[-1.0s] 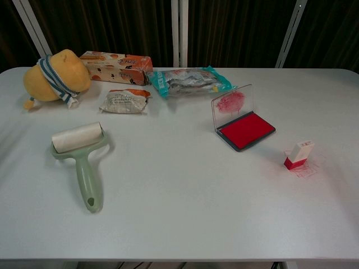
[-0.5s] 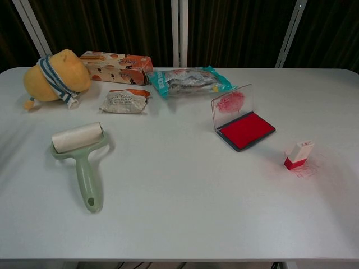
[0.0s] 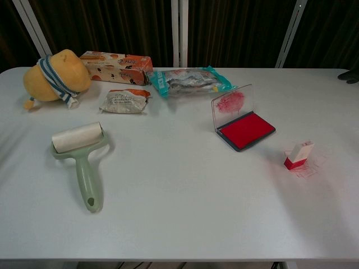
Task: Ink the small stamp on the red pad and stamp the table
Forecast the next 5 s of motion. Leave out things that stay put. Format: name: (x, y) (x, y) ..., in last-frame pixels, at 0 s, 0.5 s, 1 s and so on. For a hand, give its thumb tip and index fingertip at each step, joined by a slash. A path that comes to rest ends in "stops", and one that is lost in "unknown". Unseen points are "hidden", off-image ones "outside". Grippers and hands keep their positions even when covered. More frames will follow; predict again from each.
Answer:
small white stamp with red base: (298, 155) (298, 155) (298, 155) (297, 154) (297, 150) (265, 117) (248, 122) (245, 123) (250, 111) (297, 141) (305, 155)
robot hand: (358, 120)/(338, 77) (321, 154)/(295, 122) (306, 160)/(290, 140) (298, 157)/(291, 146) (296, 153)/(292, 144) (263, 120)/(259, 112) (247, 124)/(242, 117) (243, 127)/(238, 119) (247, 115)/(243, 107) (295, 145)/(290, 136) (304, 159)/(298, 151)

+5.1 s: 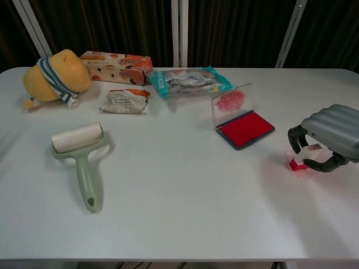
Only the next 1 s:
robot hand: (303, 161)/(297, 153) (303, 160)/(294, 152) (339, 155)/(299, 112)

